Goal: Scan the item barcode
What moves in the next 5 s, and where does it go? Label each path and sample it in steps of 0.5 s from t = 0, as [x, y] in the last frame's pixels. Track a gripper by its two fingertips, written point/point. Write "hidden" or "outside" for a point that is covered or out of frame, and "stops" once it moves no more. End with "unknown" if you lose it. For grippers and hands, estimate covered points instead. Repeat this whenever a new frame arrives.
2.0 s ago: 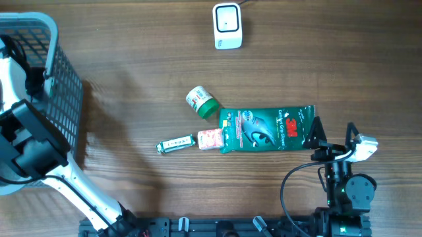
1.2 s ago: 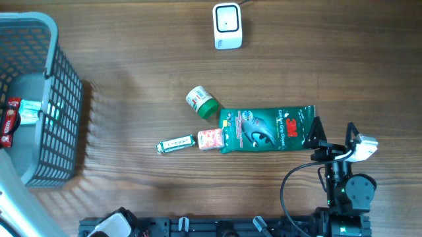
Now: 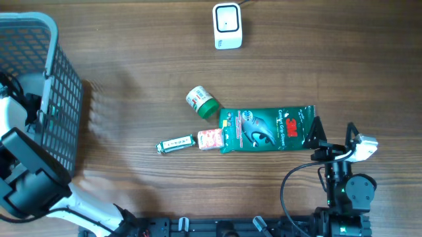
teal wrapped packet: [40, 112] [17, 89] [98, 76] [151, 73] [162, 84] [172, 94] [176, 99] stops
robot's left gripper: [46, 119]/[48, 114] [9, 99]/[9, 99] [83, 70]/[84, 70] [167, 95]/[167, 95] [178, 121]/[199, 101] [112, 80]/[138, 52] outside outside/[3, 116] outside [2, 135]/[11, 115] [7, 137]/[17, 117]

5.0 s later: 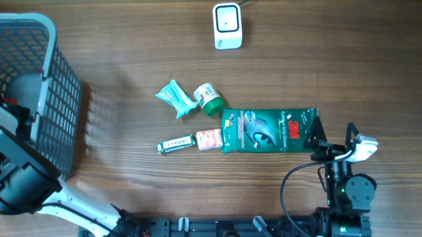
robot's left gripper: [7, 137]/[17, 117] [11, 133]/[14, 126] [7, 142]/[22, 114] outside/[13, 110] outside/[11, 111] [5, 138]/[13, 119] [5, 131]/[15, 115] outside outside [3, 127]/[3, 127] [41, 117]/[42, 116]

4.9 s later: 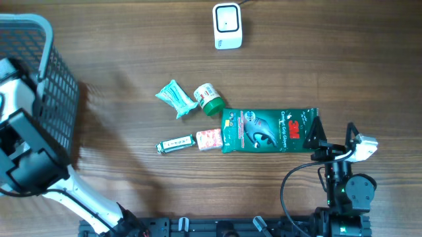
red coffee stick sachet: hidden hidden hidden [44, 100] [44, 101] [46, 104] [48, 108] [49, 108] [50, 109] [53, 114] [56, 122]
robot's left gripper: [35, 120]/[35, 120] [41, 123]/[55, 97] [35, 113]/[49, 86] [45, 113]/[39, 83] [46, 112]/[33, 94] [51, 107]/[51, 107] outside [40, 115]/[31, 85] [55, 108]/[48, 93] [59, 120]/[59, 120] [24, 126]/[15, 91]

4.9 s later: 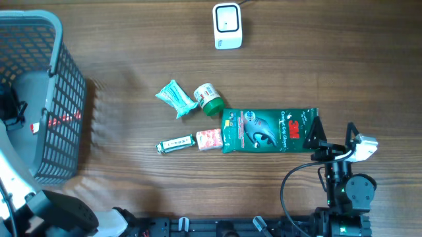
red coffee stick sachet: [56, 122] [53, 121] [53, 116] [60, 93] [67, 70] [71, 56] hidden [240, 113] stops
robot's left gripper: [16, 114]/[12, 99] [59, 124]/[61, 93] [79, 124]/[79, 124] [42, 113]/[42, 113] [20, 72]/[20, 71] [123, 55]/[123, 55] [198, 83]/[198, 83] [242, 85]/[242, 85] [245, 114]/[252, 113] [229, 104]/[263, 99] [115, 12]/outside

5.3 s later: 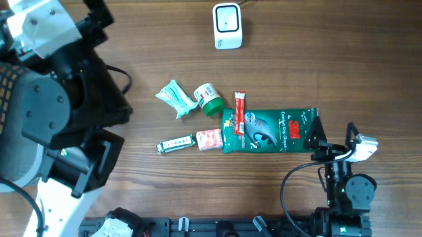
robot's left gripper: outside outside outside outside/[6, 168] outside/[46, 181] outside [5, 182]/[62, 165] [48, 154]/[95, 143] [83, 150]/[120, 142] [91, 159]/[126, 149] [93, 161]/[127, 150]
robot's right gripper: [317, 117]/[349, 123] [317, 117]/[349, 123] [317, 117]/[349, 123] [317, 117]/[349, 123] [317, 117]/[349, 123] [317, 117]/[349, 122] [305, 118]/[336, 116] [283, 88]/[309, 88] [238, 87]/[253, 92] [234, 104]/[249, 105] [236, 111]/[244, 110]

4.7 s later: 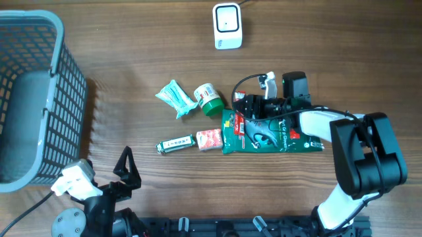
red coffee stick sachet: [240, 113] [238, 115] [241, 104] [254, 56] [262, 14] hidden hidden [218, 17] [214, 25] [208, 53] [207, 59]
robot's right gripper: [235, 106]/[246, 106] [237, 113]/[241, 112] [242, 105]/[242, 105] [263, 50]/[263, 50] [260, 12]/[261, 12] outside [216, 9]/[217, 8] [212, 10]/[212, 10] outside [190, 21]/[211, 10] [178, 34]/[202, 22]

